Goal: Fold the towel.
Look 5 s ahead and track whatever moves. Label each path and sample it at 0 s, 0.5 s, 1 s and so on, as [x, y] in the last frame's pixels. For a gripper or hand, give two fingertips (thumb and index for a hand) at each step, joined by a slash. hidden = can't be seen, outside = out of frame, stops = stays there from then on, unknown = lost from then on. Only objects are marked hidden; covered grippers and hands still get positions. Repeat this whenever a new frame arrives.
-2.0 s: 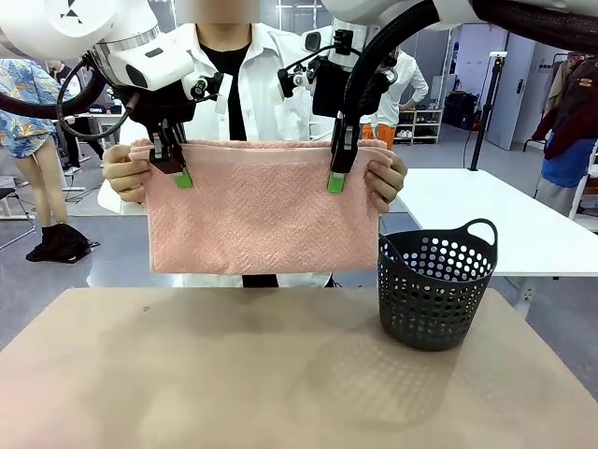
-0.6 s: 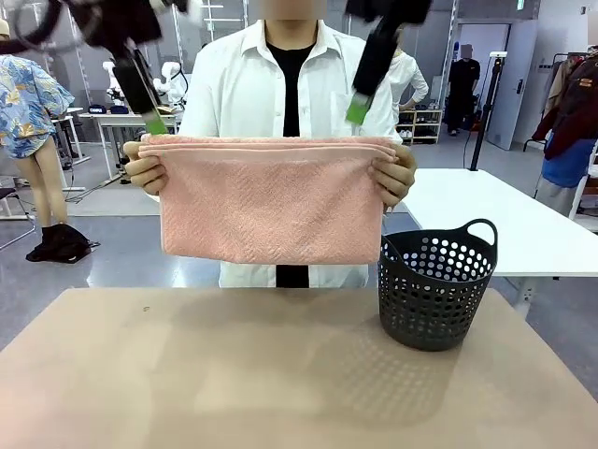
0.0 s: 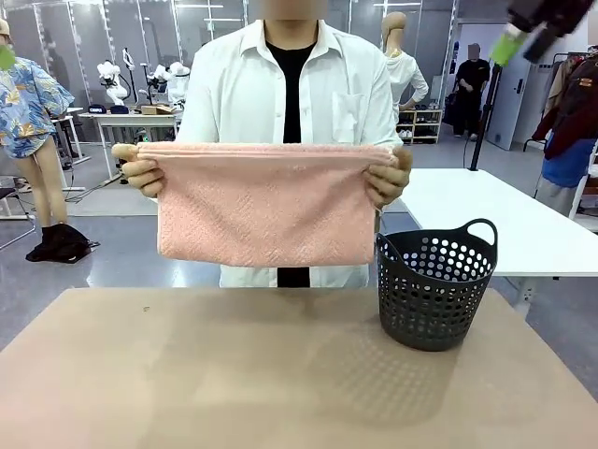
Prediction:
pink towel: [266, 203] [250, 317] [247, 340] [252, 339] [266, 337] [278, 336] [289, 336] [291, 348] [278, 377] stops
hand on the left: [139, 152]/[157, 165] [153, 293]/[137, 307] [173, 321]/[151, 329] [201, 314]/[179, 316] [238, 289]/[225, 294] [268, 277]/[261, 284] [294, 273]/[289, 283] [275, 272]/[271, 283] [189, 278]/[186, 285] [214, 286]/[207, 297] [227, 288]/[220, 301]
hand on the right: [392, 152]/[370, 168] [342, 294]/[356, 318] [320, 314]/[341, 325] [317, 313]/[335, 315] [317, 313]/[335, 315] [313, 309]/[334, 314] [308, 302]/[333, 312] [303, 309]/[329, 321] [299, 337]/[323, 346] [347, 280]/[361, 280] [379, 229]/[404, 224]
robot's right gripper: [544, 62]/[510, 62] outside/[596, 66] outside stops

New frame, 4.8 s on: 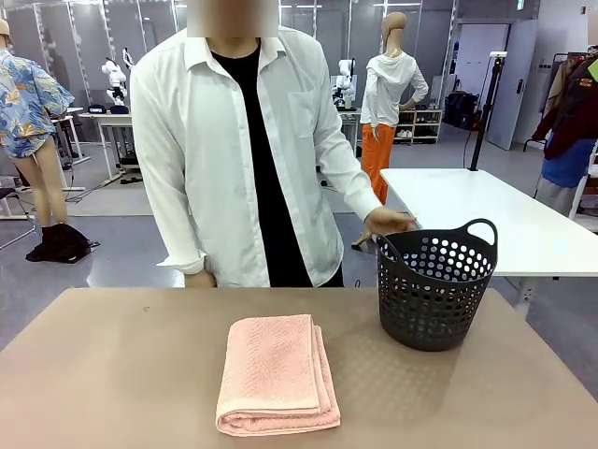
black perforated basket: [435, 287] [418, 272] [457, 191] [466, 186] [475, 181] stops
hand on the left: [214, 288]/[206, 300] [248, 288]/[240, 301] [349, 272]/[339, 279] [370, 267]/[359, 274] [392, 262]/[379, 268] [400, 268]/[387, 275] [386, 266]/[381, 282] [386, 260]/[382, 274] [386, 253]/[382, 266] [382, 254]/[374, 264] [379, 258]/[366, 267]
hand on the right: [378, 234]/[414, 221] [380, 222]/[390, 229] [428, 168]/[427, 176] [437, 162]/[436, 175] [447, 156]/[446, 174] outside outside outside outside outside outside
robot's left gripper: outside outside outside outside [33, 167]/outside [119, 249]/[86, 258] [195, 310]/[167, 324] [233, 342]/[205, 354] [236, 343]/[209, 355] [236, 341]/[209, 354] [239, 340]/[214, 354]

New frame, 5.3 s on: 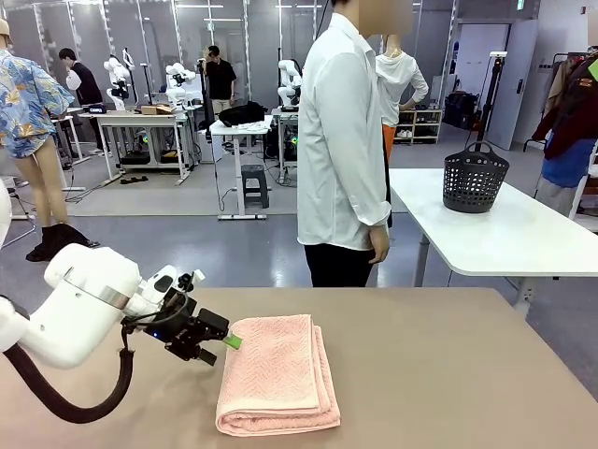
pink towel: [278, 377] [278, 377] [283, 377] [288, 378] [277, 375] [228, 369] [140, 366] [94, 365] [82, 363] stops
robot's left gripper: [239, 345]/[215, 360] [248, 350]/[228, 369] [265, 353]/[249, 371] [264, 354]/[254, 366] [258, 354]/[255, 358] [211, 348]/[208, 351] [122, 343]/[119, 346] [76, 345]/[72, 348] [62, 344]/[58, 347] stops

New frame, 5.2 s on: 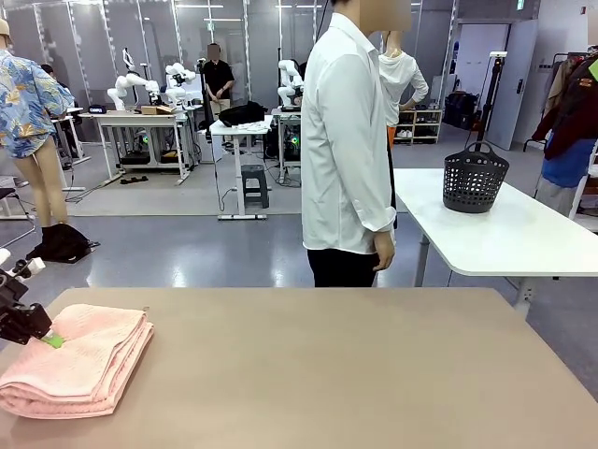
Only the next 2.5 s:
robot's left gripper: [59, 345]/[54, 348] [45, 334]/[33, 341] [40, 314]/[14, 324] [35, 311]/[6, 321] stops

